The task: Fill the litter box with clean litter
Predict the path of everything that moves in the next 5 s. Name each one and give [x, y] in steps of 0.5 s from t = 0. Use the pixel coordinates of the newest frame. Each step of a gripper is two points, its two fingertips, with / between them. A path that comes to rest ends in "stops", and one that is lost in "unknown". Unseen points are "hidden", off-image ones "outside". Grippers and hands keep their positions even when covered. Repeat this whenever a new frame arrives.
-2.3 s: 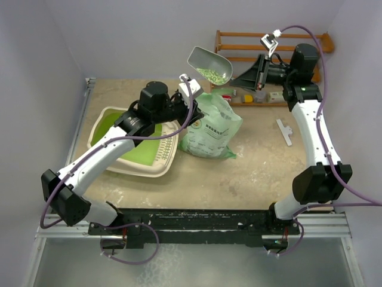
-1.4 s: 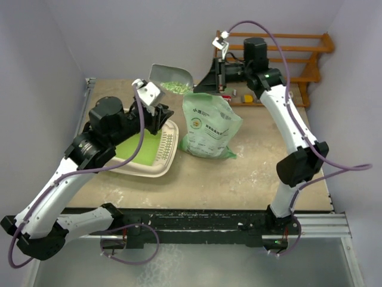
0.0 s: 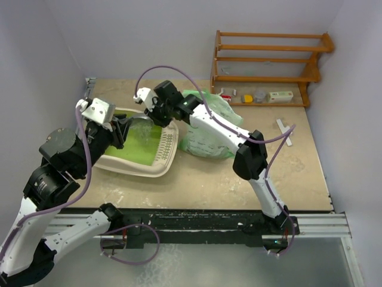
metal scoop: [142, 121] [136, 113] [135, 103] [221, 72] [252, 77] [242, 99] [241, 103] [242, 105] [237, 115] [231, 120] [230, 124]
robot's left gripper: [128, 114]/[133, 116] [121, 117]/[127, 119] [124, 109]/[135, 114] [154, 90]/[167, 98] [195, 62]/[206, 71] [196, 61]/[210, 77] [190, 76]/[204, 93] [179, 82]/[192, 98] [180, 90]/[191, 105] [193, 108]/[195, 113] [189, 108]/[190, 111]
robot's right gripper: [155, 123]/[157, 120] [150, 116]/[152, 112] [157, 107]/[159, 103] [233, 64]/[237, 61] [262, 93]/[265, 90] [260, 110]/[263, 107] [259, 109]/[261, 108] [259, 110]/[262, 108] [250, 122]/[252, 120] [246, 122]/[248, 120] [241, 129]/[243, 127]

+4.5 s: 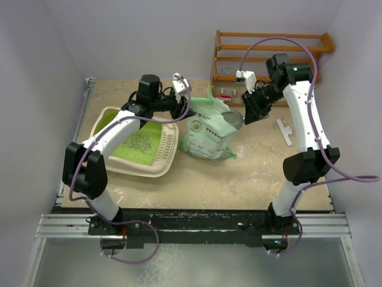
metal scoop: [232, 120] [230, 124] [228, 128] [227, 133] [227, 137] [226, 138] [226, 140] [224, 142] stops
green litter bag: [210, 129] [210, 131] [209, 133] [209, 136] [209, 139] stops
robot's left gripper: [193, 107]/[196, 114] [188, 107]/[189, 110] [193, 115]/[193, 117] [191, 116]/[191, 117] [192, 129]/[193, 130] stops
robot's right gripper: [245, 122]/[247, 121] [242, 127]/[244, 125] [239, 135]/[240, 133] [241, 137]/[243, 135] [240, 138]/[242, 136] [239, 141]/[241, 139] [237, 136]/[241, 133] [238, 136]/[242, 132] [242, 141]/[247, 137] [244, 140]/[249, 137] [239, 119]/[245, 117]

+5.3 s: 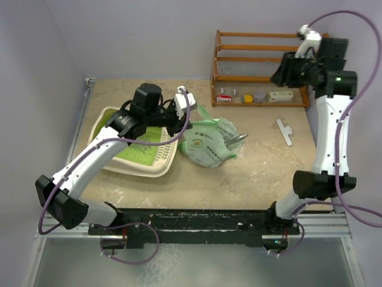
robot's right gripper: [273, 79]/[283, 79] [271, 115]/[274, 121] [247, 124]/[251, 125] [242, 133]/[246, 132] [240, 136]/[243, 135] [237, 139]/[240, 138] [233, 144]/[236, 143] [228, 146]/[231, 145] [229, 146]/[231, 145] [231, 141]/[233, 139] [225, 143]/[227, 141]

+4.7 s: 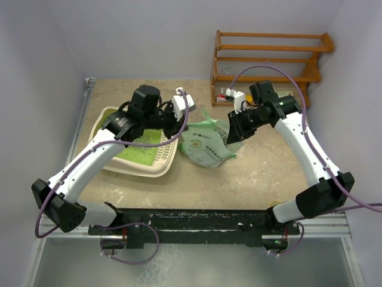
robot's left gripper: [189, 128]/[189, 129] [189, 129]/[189, 130] [190, 128]/[191, 131] [193, 131]/[194, 132] [194, 129]/[194, 130] [194, 129]/[195, 130] [195, 129]/[196, 130] [196, 129]/[196, 130] [196, 131]/[196, 132] [195, 132]/[195, 133] [193, 126]/[195, 130]
robot's right gripper: [229, 141]/[232, 139] [223, 142]/[225, 140] [222, 142]/[226, 140] [226, 141]/[229, 140] [230, 135]/[234, 134] [231, 134]/[236, 132] [224, 136]/[229, 133] [221, 136]/[226, 134] [215, 141]/[219, 138] [210, 143]/[214, 141] [213, 142]/[215, 140]

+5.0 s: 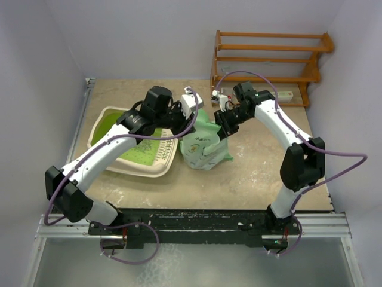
metal scoop: hidden hidden [217, 145] [218, 142] [220, 139] [223, 137] [225, 135] [229, 132] [231, 130] [233, 125] [235, 120]
robot's left gripper: [193, 126]/[195, 130] [188, 120]/[192, 126] [186, 119]/[190, 125] [185, 117]/[189, 123] [183, 116]/[187, 122] [181, 115]/[185, 120] [180, 114]/[184, 119] [178, 111]/[183, 117] [178, 108]/[183, 113] stops
robot's right gripper: [213, 142]/[215, 140] [215, 140]/[217, 139] [218, 135]/[220, 135] [226, 131]/[227, 131] [229, 128]/[231, 129] [235, 124]/[237, 125] [241, 124]/[242, 125] [248, 124]/[249, 126] [252, 121]/[252, 123] [255, 120]/[256, 122] [260, 115]/[260, 117]

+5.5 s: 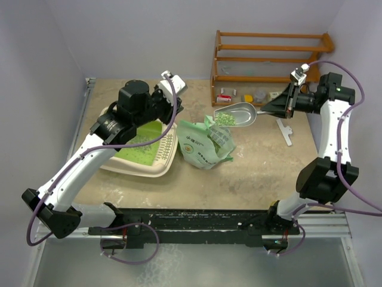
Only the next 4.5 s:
metal scoop: [237, 115] [225, 112] [213, 109] [196, 109] [174, 107] [167, 106] [160, 106] [152, 105] [143, 104] [135, 98]
robot's left gripper: [178, 102]/[183, 107] [170, 95]/[175, 100] [164, 92]/[169, 97] [158, 92]/[164, 96] [150, 92]/[157, 96] [144, 93]/[151, 97] [143, 95]/[150, 98] [144, 97]/[150, 100] [133, 104]/[140, 107] [130, 112]/[137, 114]
robot's right gripper: [261, 108]/[261, 110] [249, 103]/[249, 105] [235, 98]/[235, 100] [217, 96]/[217, 97] [192, 93]/[192, 95] [182, 90]/[182, 92] [174, 93]/[174, 94] [166, 94]/[167, 94] [155, 98]/[157, 97] [138, 86]/[140, 83]

